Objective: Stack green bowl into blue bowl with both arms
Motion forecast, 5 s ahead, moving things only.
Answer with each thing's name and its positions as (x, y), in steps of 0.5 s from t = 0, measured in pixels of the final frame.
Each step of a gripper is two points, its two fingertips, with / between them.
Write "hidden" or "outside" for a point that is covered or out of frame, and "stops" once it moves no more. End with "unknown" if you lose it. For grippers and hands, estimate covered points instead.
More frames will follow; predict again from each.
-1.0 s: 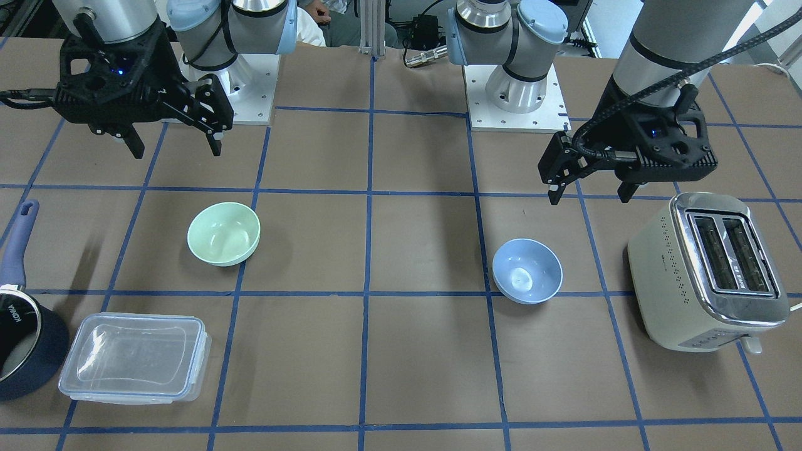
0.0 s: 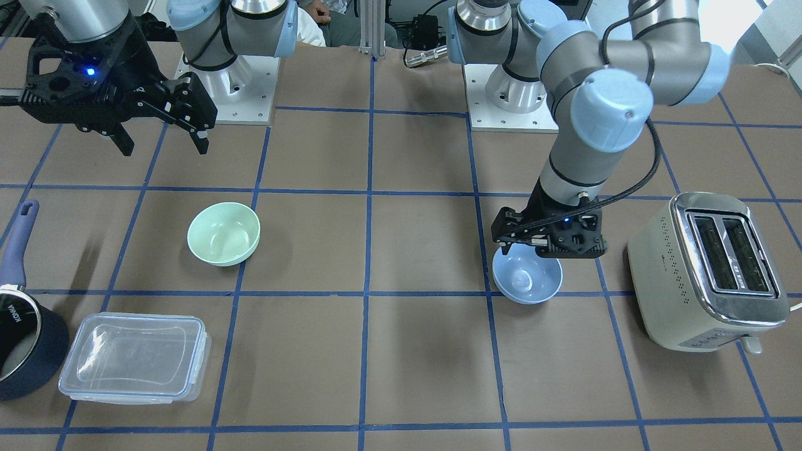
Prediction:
green bowl: (224, 234) (224, 234) (224, 234) (224, 234) (221, 238) (214, 244) (233, 252) (279, 259) (332, 263) (376, 263) (375, 264)
blue bowl: (528, 271) (528, 271) (528, 271) (478, 272) (432, 272) (393, 270) (373, 269) stops
robot's left gripper: (557, 248)/(506, 248) (511, 260)/(469, 259) (497, 280)/(477, 279) (466, 285)/(463, 285) (376, 272)/(373, 272) (354, 272)/(350, 272) (356, 279)/(329, 278) (483, 279)/(427, 275) (574, 206)/(512, 205) (578, 197)/(516, 196) (577, 198)/(515, 198)
robot's right gripper: (205, 152)/(136, 153) (219, 181)/(162, 181) (223, 216)/(173, 216) (217, 233)/(170, 234) (219, 245)/(182, 245) (197, 248)/(190, 248) (171, 254)/(167, 253) (212, 260)/(209, 259) (317, 263)/(314, 263) (345, 262)/(342, 262) (346, 268)/(332, 266)

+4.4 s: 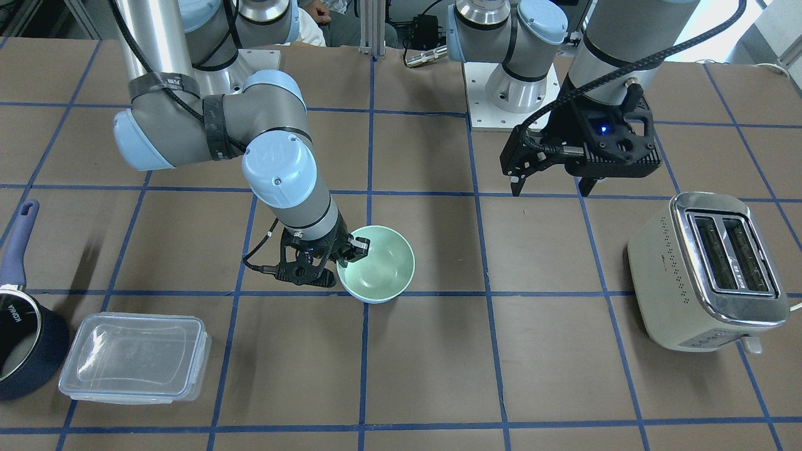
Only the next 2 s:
robot's right gripper: (344, 262)/(341, 262) (345, 265)/(340, 264) (339, 262)/(296, 256) (317, 197)/(254, 189) (298, 139)/(235, 133)

